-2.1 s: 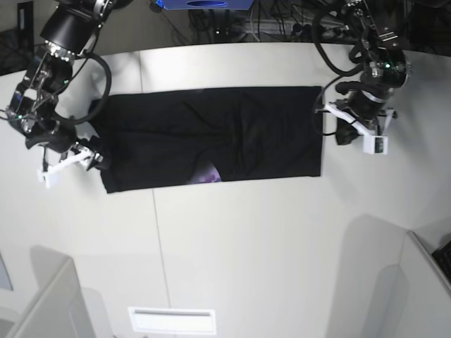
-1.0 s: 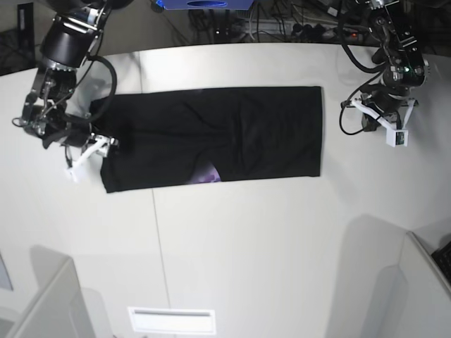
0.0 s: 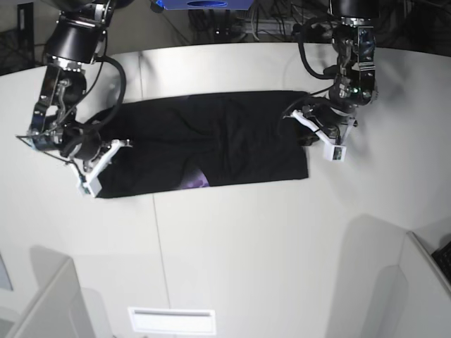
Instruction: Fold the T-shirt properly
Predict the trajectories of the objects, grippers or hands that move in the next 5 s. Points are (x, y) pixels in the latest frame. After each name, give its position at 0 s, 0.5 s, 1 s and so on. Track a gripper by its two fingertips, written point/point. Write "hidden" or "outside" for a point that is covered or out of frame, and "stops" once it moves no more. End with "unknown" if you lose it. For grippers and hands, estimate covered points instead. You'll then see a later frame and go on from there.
black T-shirt with sun print: (202, 143) (219, 145) (237, 144) (247, 143) (252, 142) (254, 141) (254, 141) (256, 141) (259, 139) (263, 137) (263, 137)
robot's left gripper: (299, 141)/(299, 141) (291, 147)/(291, 147) (304, 143)/(304, 143) (309, 139)/(309, 139) (309, 136)/(309, 136) (347, 120)/(347, 120) (358, 109)/(358, 109) (387, 115)/(387, 115) (407, 115)/(407, 115) (408, 109)/(400, 113) (351, 136)/(324, 146)
robot's right gripper: (123, 164)/(121, 164) (157, 173)/(154, 173) (210, 169)/(207, 169) (252, 161)/(250, 162) (282, 156)/(280, 157) (284, 150)/(282, 151) (283, 147)/(281, 147) (306, 142)/(286, 150) (342, 120)/(325, 135) (291, 179)/(291, 179) (236, 173)/(236, 173)

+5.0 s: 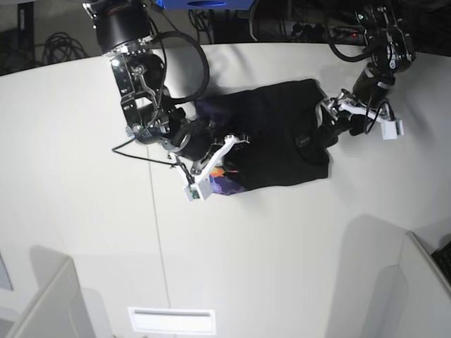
black T-shirt with sun print: (263, 137) (263, 137) (263, 137) (252, 137) (241, 137) (226, 136) (219, 139) (218, 140) (218, 144) stops
robot's left gripper: (351, 136)/(324, 146) (318, 141)/(292, 149) (292, 141)/(288, 143) (287, 153)/(282, 152) (265, 166)/(261, 162) (228, 163)/(228, 156) (210, 163)/(210, 157) (209, 169)/(209, 162) (210, 219)/(208, 182) (258, 221)/(258, 220) (320, 160)/(319, 160)
robot's right gripper: (236, 173)/(236, 173) (219, 177)/(219, 177) (183, 179)/(183, 179) (120, 156)/(120, 156) (89, 126)/(89, 126) (95, 112)/(95, 112) (94, 113)/(94, 113) (95, 114)/(95, 114) (95, 114)/(95, 114) (101, 127)/(101, 127) (109, 113)/(109, 113)

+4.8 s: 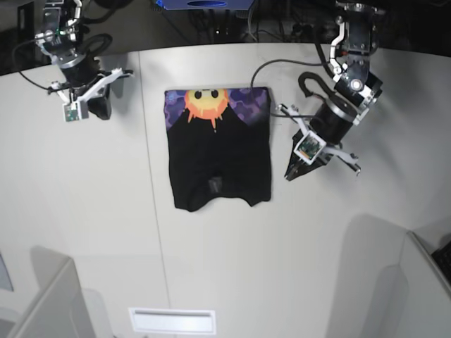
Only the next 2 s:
robot's left gripper: (290, 183)/(289, 183) (324, 124)/(324, 124) (323, 57)/(323, 57) (325, 10)/(324, 10) outside
robot's right gripper: (106, 123)/(106, 123) (110, 102)/(110, 102) (93, 58)/(93, 58) (107, 5)/(107, 5) outside

